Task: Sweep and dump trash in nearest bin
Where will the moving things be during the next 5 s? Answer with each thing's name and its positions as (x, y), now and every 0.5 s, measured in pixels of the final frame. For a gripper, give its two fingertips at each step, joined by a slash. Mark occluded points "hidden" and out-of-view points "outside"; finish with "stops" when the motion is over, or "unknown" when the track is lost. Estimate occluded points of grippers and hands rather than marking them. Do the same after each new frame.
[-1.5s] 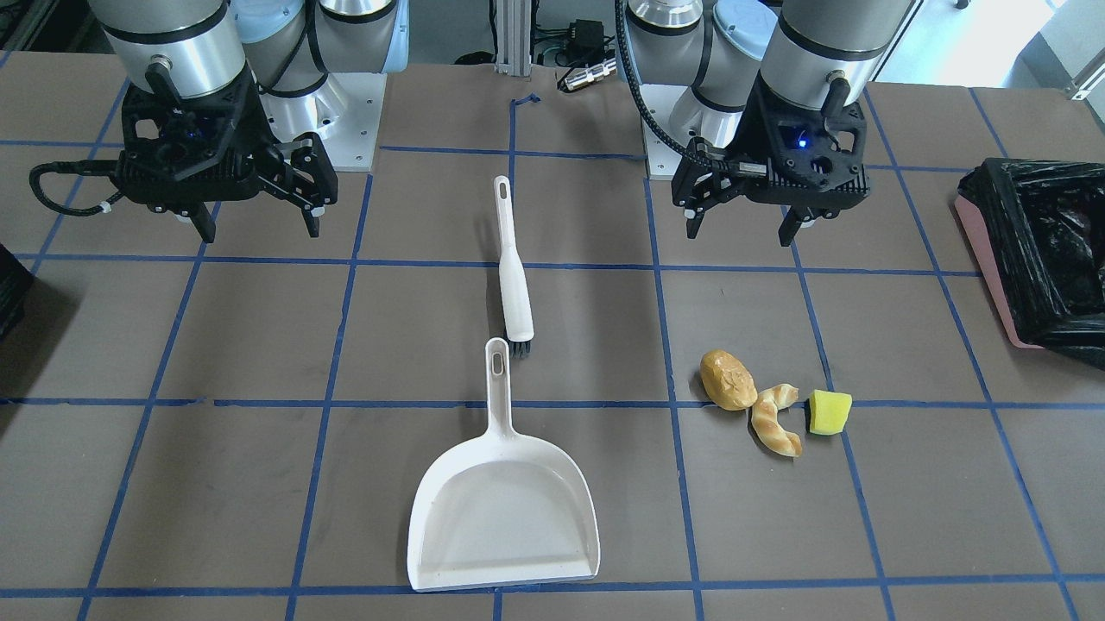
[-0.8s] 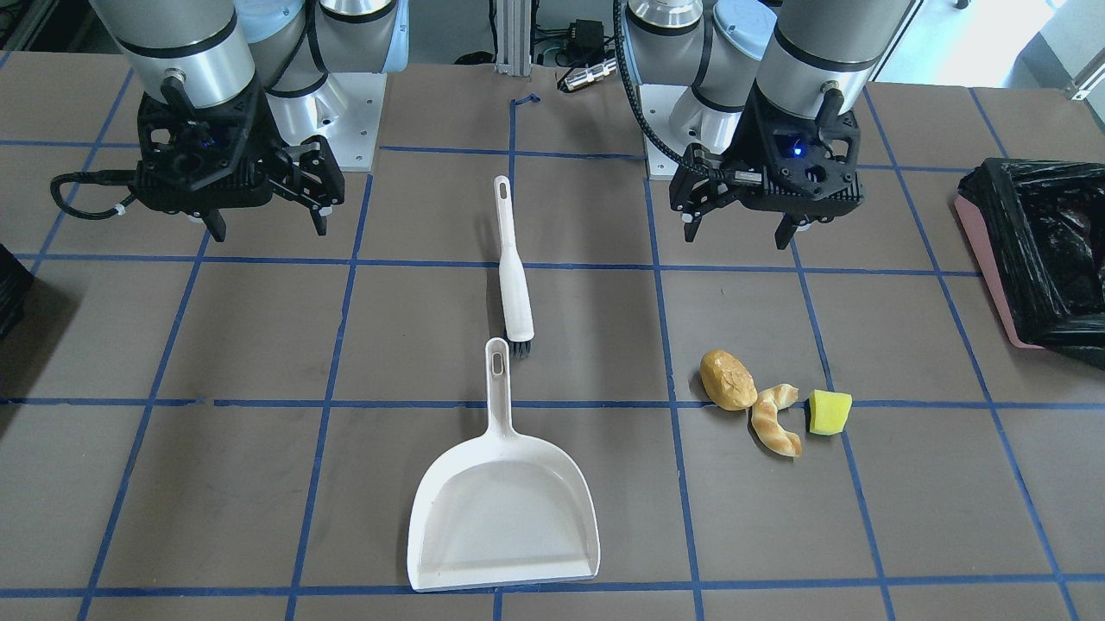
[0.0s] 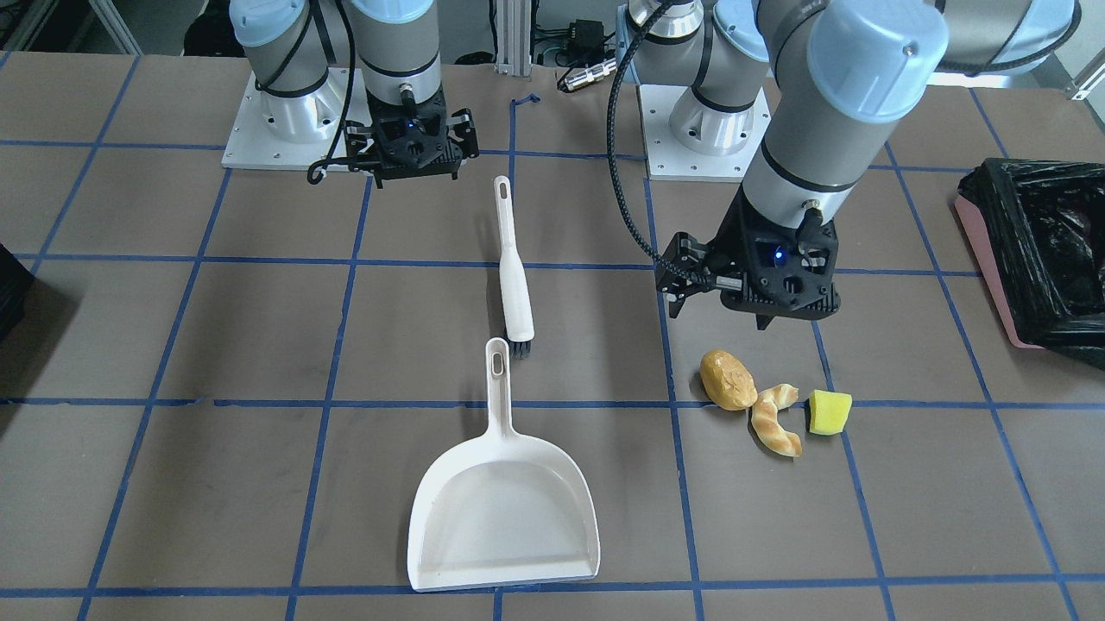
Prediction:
white hand brush: (513, 271) (513, 271) (513, 271) hidden hidden hidden hidden (527, 263) (501, 273) (476, 283) (447, 291)
white dustpan: (502, 493) (502, 493) (502, 493) (502, 493) (502, 493) (502, 493) (486, 493) (478, 492) (628, 476) (778, 460) (891, 418)
robot's left gripper: (752, 324)/(672, 314) (652, 376)/(577, 362) (569, 392)/(499, 378) (534, 403)/(469, 393) (523, 405)/(473, 397) (516, 404)/(481, 398) (505, 395)/(482, 391) (523, 404)/(499, 398) (681, 424)/(655, 412) (860, 383)/(836, 365) (998, 355)/(979, 334)
robot's right gripper: (449, 177)/(381, 184) (498, 182)/(440, 188) (515, 181)/(461, 189) (530, 189)/(479, 199) (530, 193)/(484, 202) (526, 197)/(486, 205) (522, 200)/(490, 206) (513, 201)/(497, 204) (512, 200)/(496, 202) (484, 206)/(466, 207) (470, 219)/(452, 216)

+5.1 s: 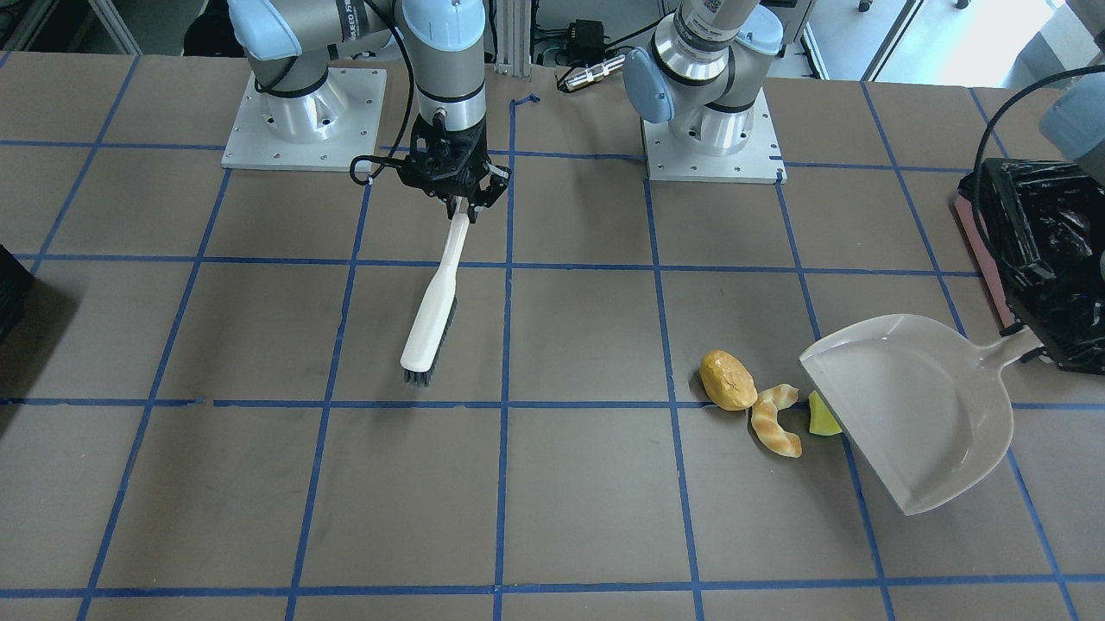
white hand brush: (439, 293) (511, 306) (577, 311) (629, 302) (677, 294) (696, 304) (716, 313) (735, 323) (749, 330) (764, 337) (789, 340)
brown oval bread roll: (727, 379) (727, 379) (727, 379) (727, 379) (727, 380) (733, 383) (738, 387) (744, 390) (769, 395) (794, 398) (825, 383)
curved croissant piece: (773, 421) (773, 421) (773, 421) (773, 421) (774, 421) (775, 422) (777, 422) (780, 423) (801, 430) (823, 436) (844, 435)
yellow sponge block: (829, 412) (829, 412) (829, 412) (829, 412) (829, 412) (828, 412) (826, 412) (826, 413) (840, 423) (855, 432) (876, 434)
robot's left gripper: (1023, 358)/(1006, 336) (1055, 371)/(1043, 350) (1035, 383)/(1026, 362) (1018, 391)/(1010, 370) (1017, 397)/(1009, 376) stops
robot's right gripper: (472, 221)/(455, 217) (537, 234)/(521, 229) (635, 249)/(619, 241) (694, 226)/(679, 218) (727, 239)/(712, 231) (735, 245)/(720, 237) (754, 249)/(739, 242) (765, 260)/(749, 255) (765, 262)/(748, 259) (770, 266)/(753, 264) (778, 275)/(761, 275)

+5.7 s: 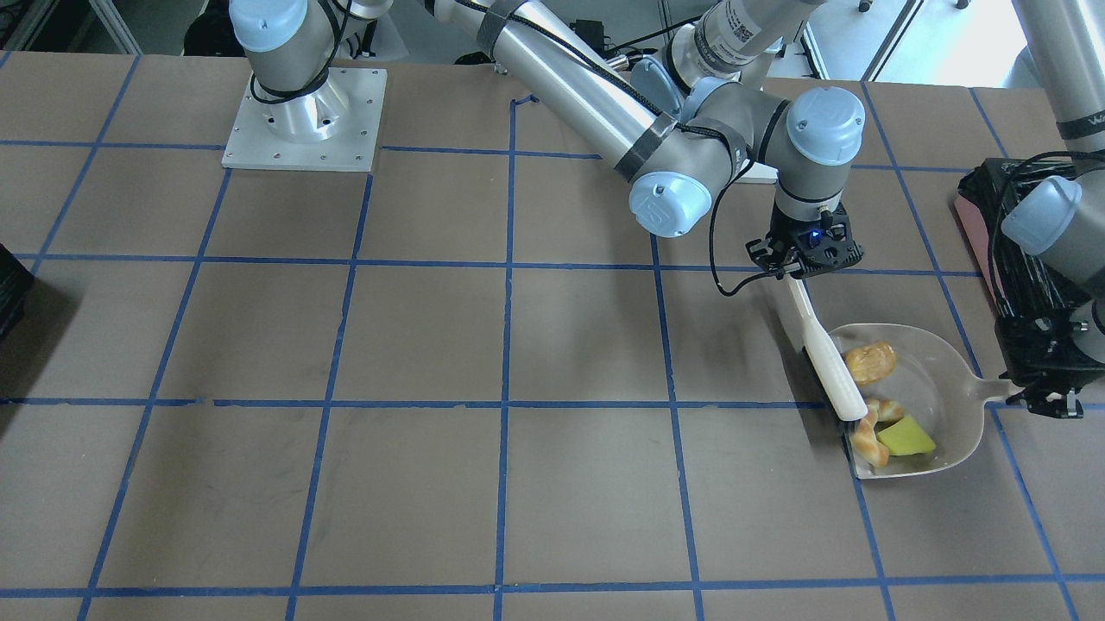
white hand brush: (824, 345) (854, 341) (866, 344) (791, 346) (663, 335) (582, 325) (540, 316) (511, 305) (512, 287) (513, 276) (513, 273)
white dustpan: (917, 398) (917, 398) (917, 398) (916, 396) (914, 394) (941, 381) (990, 359) (1037, 316) (1083, 229) (1088, 181) (1078, 164)
brown oval bread roll: (867, 362) (894, 361) (905, 360) (891, 360) (885, 361) (909, 350) (957, 327) (1009, 287) (1067, 210) (1070, 165) (1057, 149)
curved croissant piece: (874, 433) (880, 433) (885, 433) (885, 432) (884, 429) (920, 415) (984, 393) (1027, 378) hidden (1089, 197) (1086, 194)
yellow sponge block: (905, 438) (914, 437) (921, 436) (921, 434) (919, 432) (953, 416) (1015, 388) (1057, 369) hidden (1103, 179) (1101, 176)
robot's left gripper: (1009, 402)/(1002, 382) (1009, 403)/(1002, 382) (1010, 402)/(1003, 381) (1014, 402)/(1008, 381) (1016, 401)/(1009, 380) (1011, 383)/(1002, 362) (1077, 326)/(1060, 306) outside outside outside outside
robot's right gripper: (793, 273)/(777, 277) (817, 269)/(801, 275) (819, 263)/(803, 272) (777, 273)/(759, 278) (664, 264)/(644, 265) (570, 228)/(551, 227) (531, 234)/(514, 233) (518, 229)/(501, 227) (524, 216)/(507, 215) (517, 202)/(500, 201) (522, 204)/(505, 203)

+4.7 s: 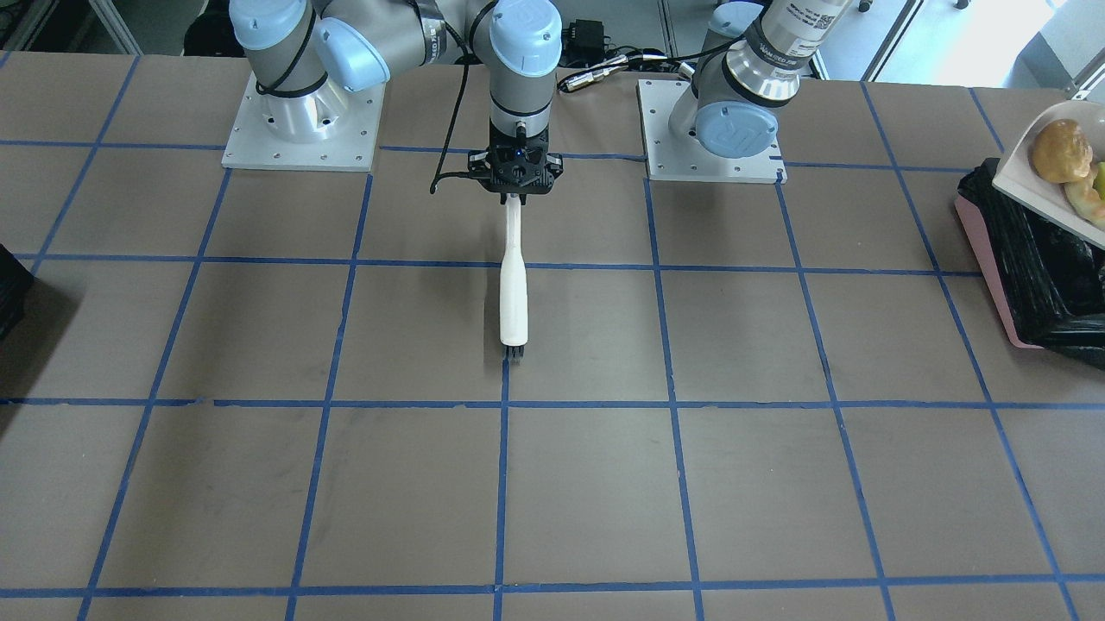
white dustpan: (1081, 169) (1076, 160) (1071, 151) (1084, 139) (1084, 133) stops
brown oval bread roll: (1060, 152) (1055, 146) (1051, 141) (1066, 134) (1070, 174) (1069, 238) (1069, 302) stops
curved croissant piece: (1089, 197) (1084, 191) (1080, 186) (1092, 173) (1091, 167) (1084, 165) (1076, 162) (1072, 224) (1071, 259) stops
yellow sponge block: (1103, 179) (1099, 173) (1095, 167) (1101, 154) (1100, 146) (1094, 141) (1088, 135) (1097, 145) (1098, 159) (1095, 171) hidden
robot's left gripper: outside outside/(1098, 80) outside/(1099, 72) outside outside outside/(1098, 59) outside/(1093, 42) outside outside outside outside
robot's right gripper: (520, 203)/(503, 202) (521, 204)/(504, 204) (518, 204)/(502, 204) (516, 204)/(500, 204) (515, 205)/(499, 204) (521, 207)/(489, 206) (530, 210)/(483, 211) (543, 218)/(478, 224) (429, 207)/(342, 217) (288, 200)/(188, 206) (272, 201)/(179, 207)

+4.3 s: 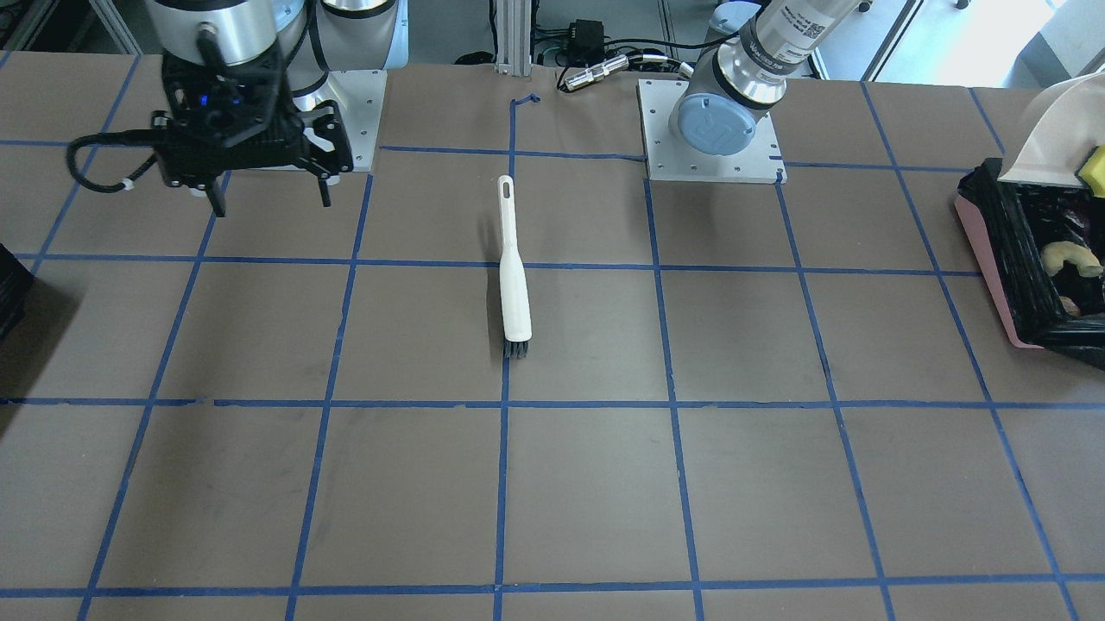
white dustpan: (1074, 128) (1075, 131) (1076, 134) (1077, 138) (1093, 214) (1084, 300) (998, 388) (852, 421) (706, 454) (597, 477) (548, 483)
robot's left gripper: outside outside outside outside outside outside (1059, 284)/(1025, 276) (854, 317)/(824, 312) (689, 355)/(662, 350) (581, 391)/(556, 386) (532, 401)/(509, 398)
robot's right gripper: (327, 202)/(230, 210) (272, 200)/(178, 206) (281, 201)/(189, 203) (295, 197)/(201, 193) stops

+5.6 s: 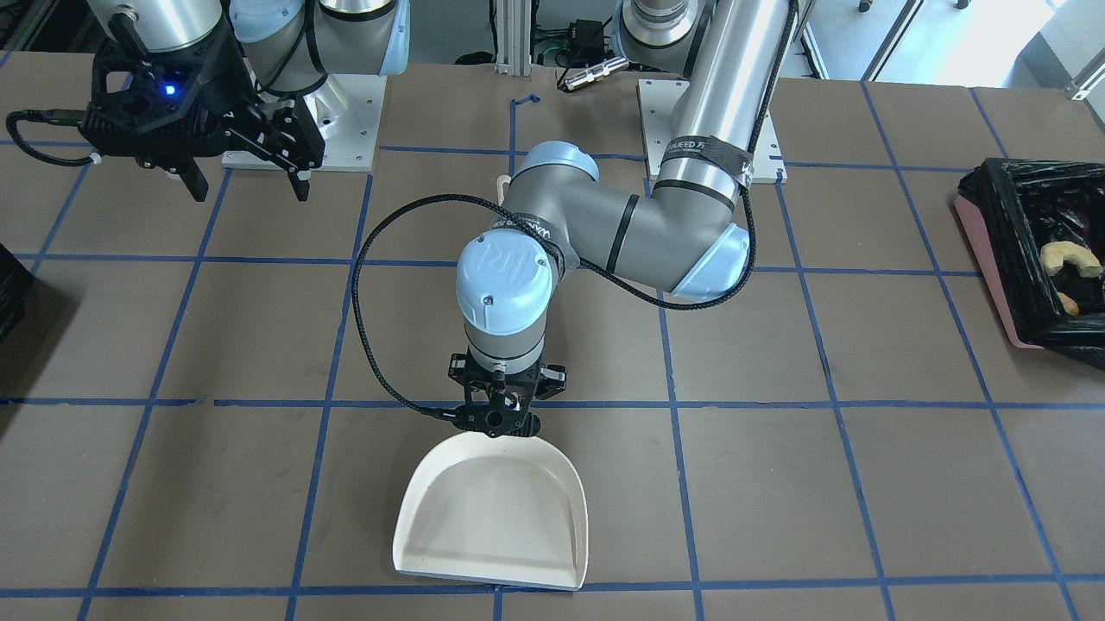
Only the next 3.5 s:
robot's left gripper: (519, 398)/(496, 396) (518, 394)/(495, 392) (520, 392)/(493, 390) (527, 383)/(468, 381) (568, 355)/(495, 350) (691, 330)/(609, 322) (830, 256)/(741, 252) (849, 232)/(764, 229)

